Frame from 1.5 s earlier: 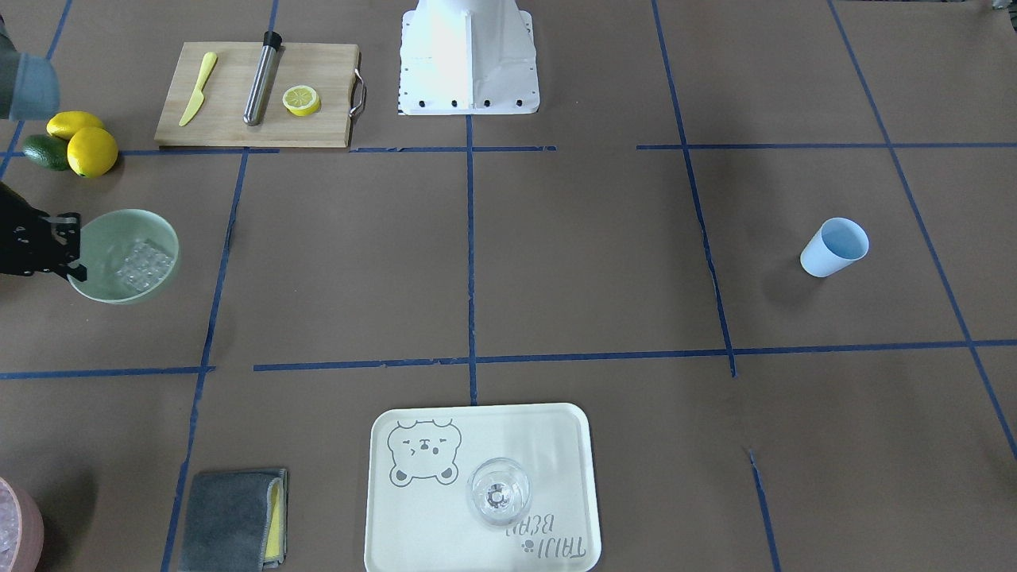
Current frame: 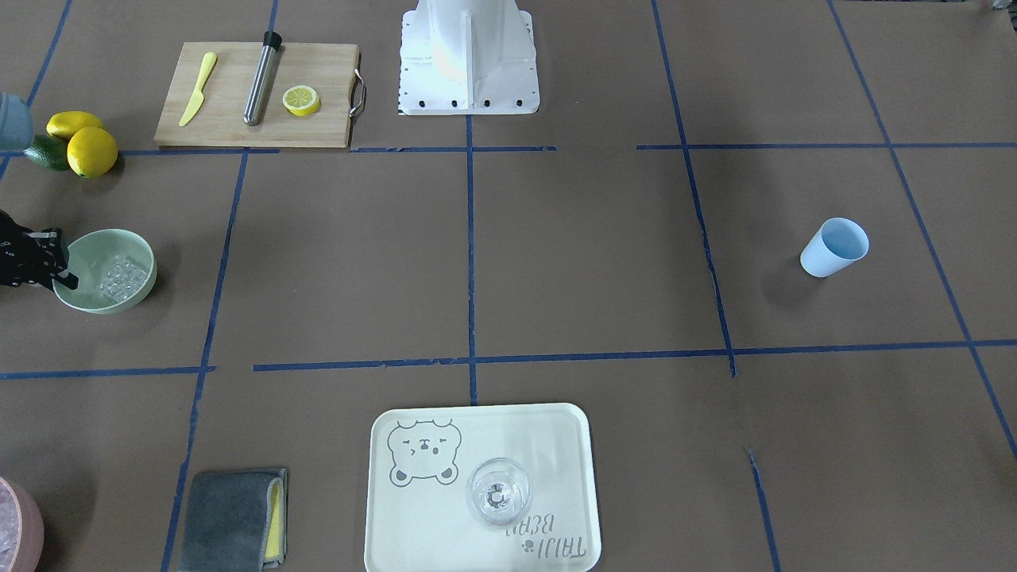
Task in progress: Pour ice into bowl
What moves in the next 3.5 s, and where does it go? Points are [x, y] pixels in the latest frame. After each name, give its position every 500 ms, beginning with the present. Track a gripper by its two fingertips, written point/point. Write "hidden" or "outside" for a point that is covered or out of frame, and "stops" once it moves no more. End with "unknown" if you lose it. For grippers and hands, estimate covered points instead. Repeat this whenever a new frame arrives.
robot's right gripper: [76, 288]/[68, 291] [79, 281]/[38, 296] outside outside outside stops

